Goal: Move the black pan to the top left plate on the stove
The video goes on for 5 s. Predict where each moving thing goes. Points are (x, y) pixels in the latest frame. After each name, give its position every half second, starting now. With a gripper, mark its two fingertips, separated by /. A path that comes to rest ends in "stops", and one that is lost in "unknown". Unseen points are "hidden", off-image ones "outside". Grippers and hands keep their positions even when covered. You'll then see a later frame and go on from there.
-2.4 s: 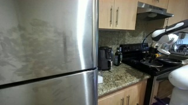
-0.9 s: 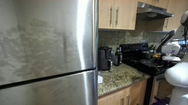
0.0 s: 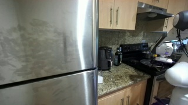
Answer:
gripper: (161, 68)/(153, 66) (159, 70)/(150, 68) (158, 69)/(154, 69) (157, 70)/(156, 70) (158, 64)/(157, 64) (150, 56)/(150, 56) (150, 57)/(150, 57) (150, 59)/(147, 59) (150, 62)/(143, 62) (156, 63)/(149, 63) (155, 64)/(147, 63)

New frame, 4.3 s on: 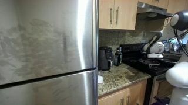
black frying pan: (149, 63) (149, 63) (149, 63) (149, 63) (149, 62) (145, 61) (138, 60) (136, 60) stops
gripper: (152, 62)/(144, 62) (158, 64)/(150, 63) (153, 65)/(145, 64) (151, 66)/(145, 65) (150, 67)/(148, 67) (147, 63)/(146, 63) (142, 62)/(140, 63) (142, 63)/(141, 63) (142, 60)/(141, 60) (143, 59)/(140, 59) (146, 61)/(140, 62)

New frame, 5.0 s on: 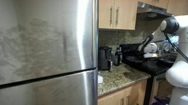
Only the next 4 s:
gripper: (146, 61)/(140, 62) (147, 62)/(141, 63) (147, 64)/(142, 65) (143, 63)/(142, 63) (142, 63)/(141, 63) (142, 62)/(141, 62) (140, 60)/(138, 60) (139, 62)/(138, 62) (140, 58)/(135, 59)

